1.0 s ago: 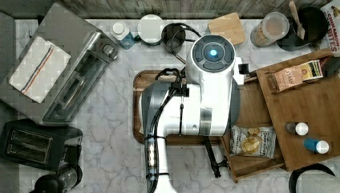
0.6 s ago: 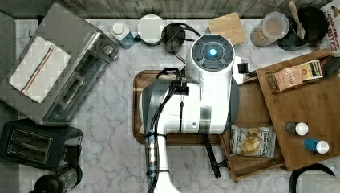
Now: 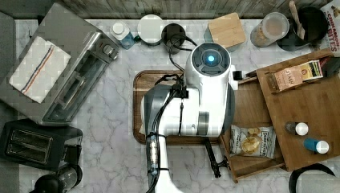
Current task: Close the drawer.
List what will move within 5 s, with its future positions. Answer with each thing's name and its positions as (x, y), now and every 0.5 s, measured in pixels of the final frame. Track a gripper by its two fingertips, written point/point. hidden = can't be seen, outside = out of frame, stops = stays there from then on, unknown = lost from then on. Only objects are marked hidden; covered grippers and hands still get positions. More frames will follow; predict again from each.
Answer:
wooden drawer with black handle: (244, 127) (244, 127) (244, 127) (244, 127) (244, 127) (244, 127) (246, 127) (251, 125) (256, 124) (265, 121) (280, 116)
gripper: (197, 98)/(192, 95) (187, 102)/(183, 100) (176, 105)/(171, 105) (175, 113)/(171, 113) (177, 123)/(173, 123) (181, 139)/(177, 140) (189, 142)/(185, 144) (206, 146)/(202, 147) (214, 138)/(210, 139) (222, 127)/(218, 129) (237, 123)/(233, 124)

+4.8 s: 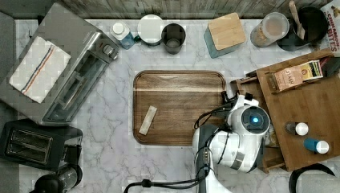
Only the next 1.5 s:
wooden drawer with black handle: (274, 118) (287, 113) stops
gripper: (231, 125)/(227, 127) (248, 119)/(244, 120) (250, 117)/(247, 119) (250, 117)/(247, 119)

